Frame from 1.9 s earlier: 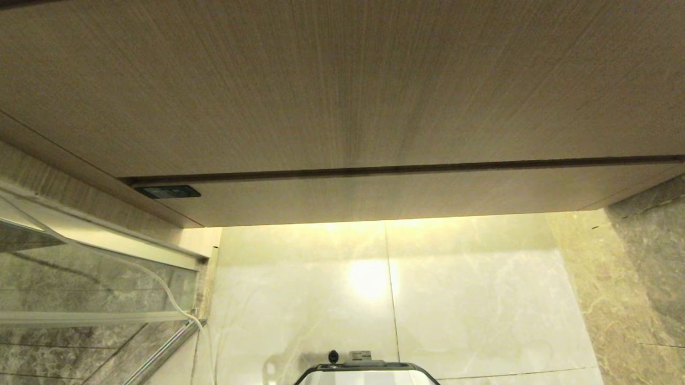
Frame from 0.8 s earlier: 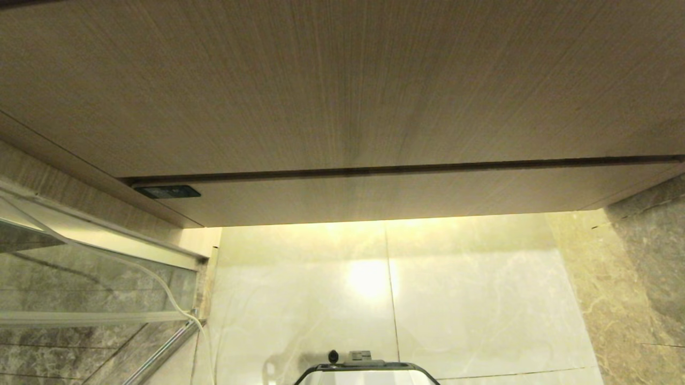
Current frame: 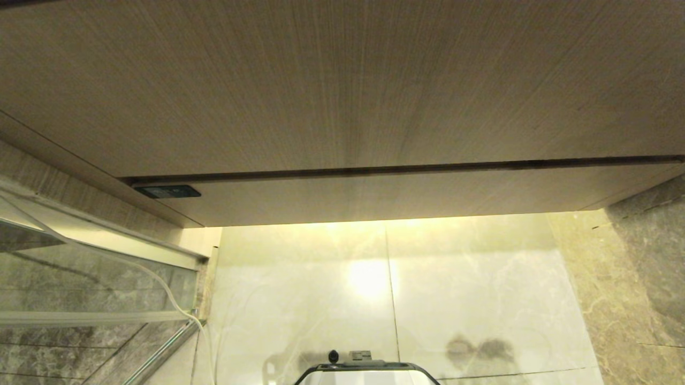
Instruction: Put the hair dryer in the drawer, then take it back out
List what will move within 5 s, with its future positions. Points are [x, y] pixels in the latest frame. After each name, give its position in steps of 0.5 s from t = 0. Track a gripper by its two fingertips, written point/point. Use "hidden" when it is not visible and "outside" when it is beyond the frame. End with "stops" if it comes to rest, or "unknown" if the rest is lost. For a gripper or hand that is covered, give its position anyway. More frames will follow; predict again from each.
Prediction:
wooden drawer: [400, 196] [400, 196] [400, 196] [400, 196] [400, 196] [400, 196] [400, 196] [400, 197] [401, 207] [402, 219] [403, 231]
right gripper: outside [619, 255]/[621, 322] [572, 225]/[566, 291] [521, 192]/[508, 257] [494, 178]/[473, 237] [479, 170]/[462, 226] [470, 166]/[456, 221] [469, 168]/[455, 222] [489, 191]/[475, 244] [511, 212]/[498, 266] [540, 230]/[524, 286]

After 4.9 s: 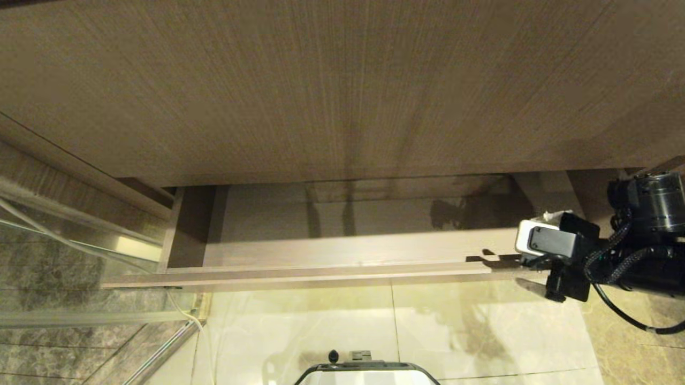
wooden drawer: [402, 229] [403, 237] [404, 245] [405, 254] [407, 267] [409, 275] stops
right gripper: [528, 224]/[515, 280] [574, 246]/[548, 303] [621, 269]/[581, 325] [652, 284]/[604, 340] outside outside outside outside outside outside outside

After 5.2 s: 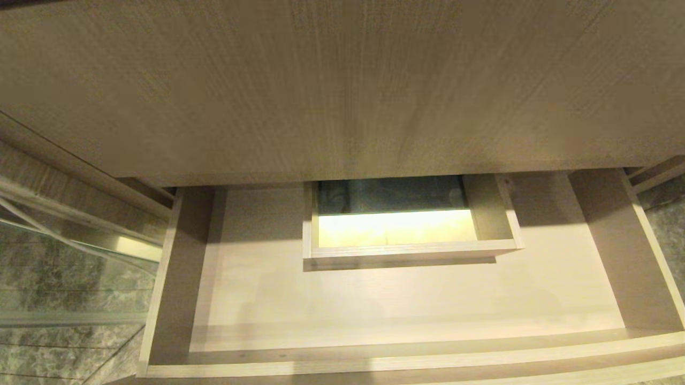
wooden drawer: [409, 275] [409, 275] [409, 275] [409, 275] [409, 275] [408, 276] [403, 279] [399, 282] [396, 284] stops
white hair dryer: hidden hidden hidden hidden hidden hidden hidden hidden [661, 34] [639, 63] [622, 81]

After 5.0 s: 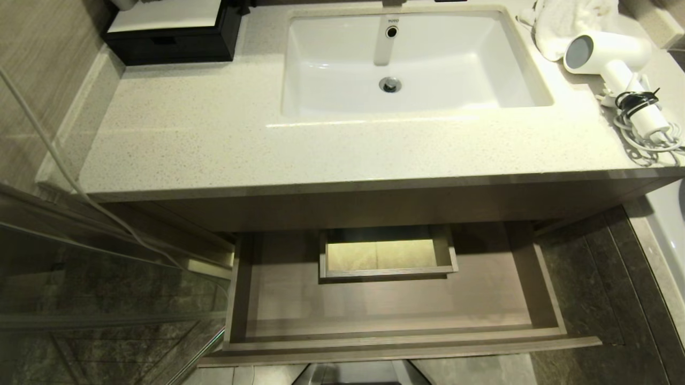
white hair dryer: [622, 81] [619, 84] [619, 84] [619, 84] [619, 84] [619, 84] [619, 84] [619, 84] [619, 84] [616, 87] [606, 94]

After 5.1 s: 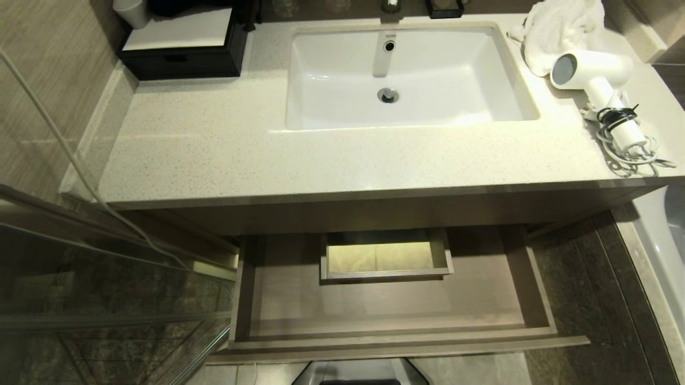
wooden drawer: [390, 288] [390, 288] [390, 288] [390, 288] [390, 293] [393, 316] [394, 336] [396, 347] [397, 357] stops
white hair dryer: [604, 96] [604, 96] [604, 96] [604, 96] [607, 103] [629, 137] [645, 166] [653, 184] [662, 197] stops

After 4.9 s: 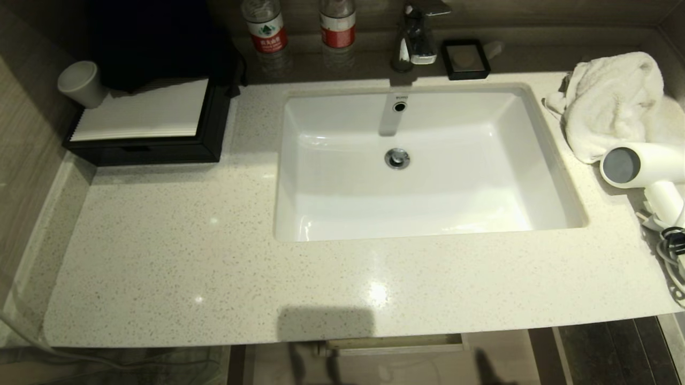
white hair dryer: [665, 200] [665, 200] [667, 199] [668, 198] [668, 198] [668, 198] [668, 198] [668, 198] [667, 196] [672, 192] [679, 187]
right gripper: outside outside outside outside outside [654, 228]/[684, 206] [636, 204]/[683, 181] [618, 203]/[675, 180] [629, 206]/[673, 186] [645, 206]/[677, 189] [662, 206]/[683, 190]

